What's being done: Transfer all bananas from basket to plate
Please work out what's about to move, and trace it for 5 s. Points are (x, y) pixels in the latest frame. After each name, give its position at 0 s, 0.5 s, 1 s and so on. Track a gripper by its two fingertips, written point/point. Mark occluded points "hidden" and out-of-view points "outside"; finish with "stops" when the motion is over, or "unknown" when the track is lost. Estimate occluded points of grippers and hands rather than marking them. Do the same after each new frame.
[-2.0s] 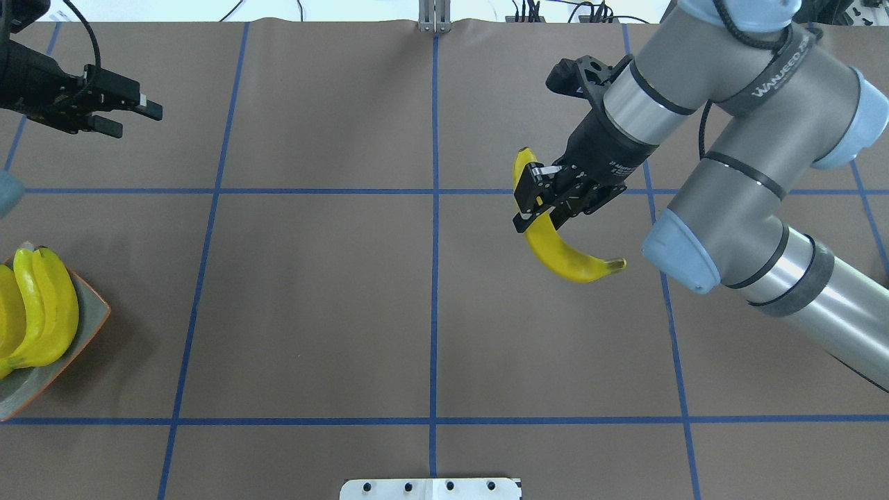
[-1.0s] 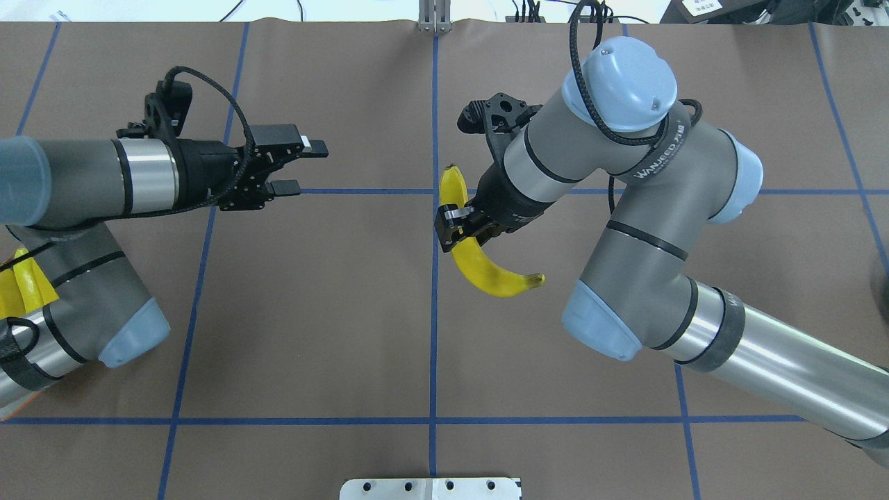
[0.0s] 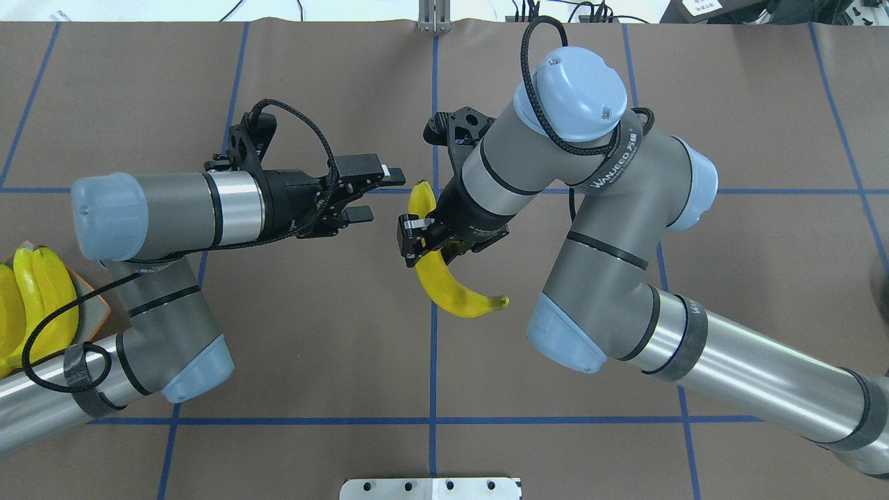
yellow banana: (443, 272) (439, 281) (438, 285) (437, 287) (437, 289) (436, 290) (437, 295) (440, 301) (436, 301) (412, 290) (366, 266)
robot's left gripper: (372, 211)/(402, 178) (384, 230)/(416, 199) (391, 248)/(424, 219) (400, 251)/(431, 225) (408, 248)/(435, 226) (413, 246)/(435, 229) (416, 245)/(435, 230) (417, 259)/(436, 245) (416, 261)/(435, 247) (402, 245)/(421, 230) (380, 228)/(399, 214)
robot's right gripper: (411, 262)/(441, 260) (404, 273)/(435, 271) (402, 276)/(433, 273) (401, 278)/(431, 275) (401, 282)/(431, 278) (401, 283)/(431, 280) (401, 285)/(431, 281) (397, 287)/(438, 283) (387, 284)/(447, 282) (418, 287)/(478, 287) (474, 263)/(533, 268)

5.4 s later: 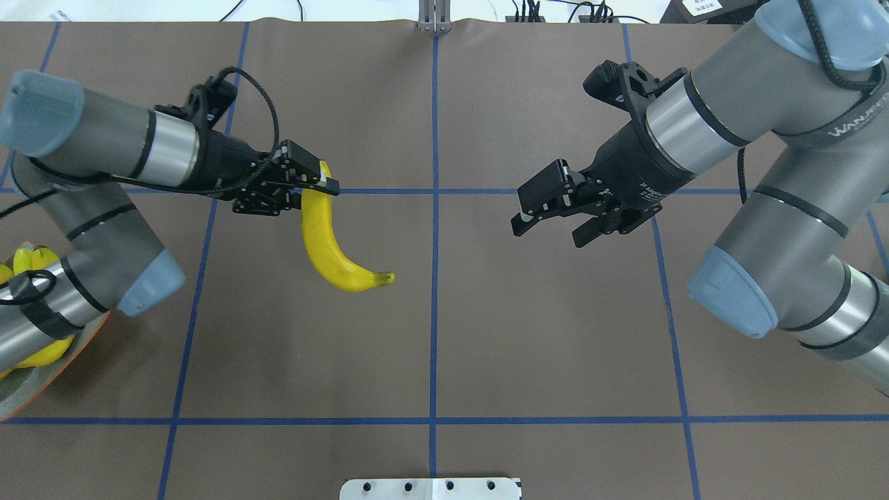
yellow banana: (331, 249) (193, 249) (56, 250) hidden hidden hidden hidden hidden (1, 342) stops
robot's left gripper: (317, 205)/(336, 190) (184, 190)/(200, 176) (59, 195)/(73, 181) outside/(1, 223) outside outside outside outside outside/(4, 306) outside/(11, 306) (6, 308)/(19, 300)
robot's right gripper: (517, 230)/(573, 241) (545, 218)/(600, 231) (550, 217)/(604, 230) (550, 216)/(605, 229) (548, 219)/(602, 231) (547, 222)/(601, 233) stops

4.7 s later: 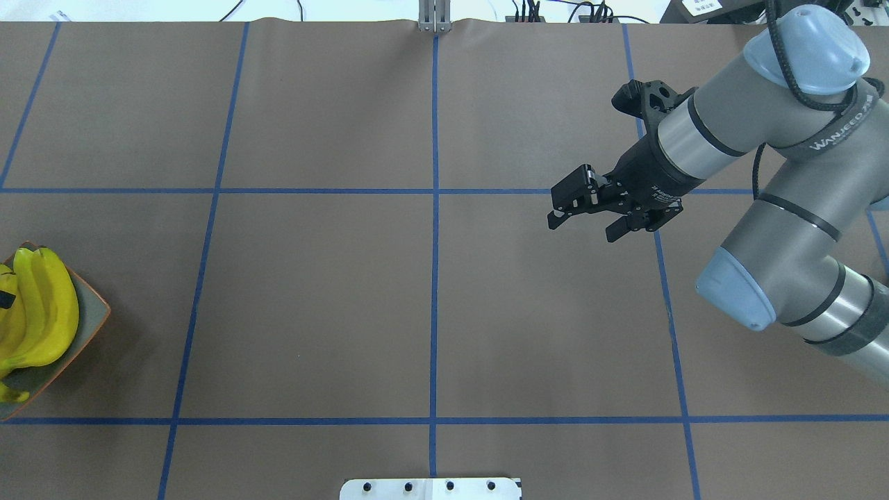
robot's left gripper: (1, 311)/(14, 303) (7, 307)/(20, 299) (7, 307)/(21, 299) (4, 305)/(17, 296) outside/(11, 289) outside/(6, 256) outside outside outside outside outside
robot's right gripper: (552, 225)/(606, 237) (552, 226)/(605, 237) (550, 227)/(604, 238) (550, 228)/(603, 239) (550, 229)/(603, 240) (549, 231)/(603, 242) (564, 209)/(617, 221) (622, 181)/(676, 189) (731, 171)/(788, 167) (821, 170)/(880, 162) outside

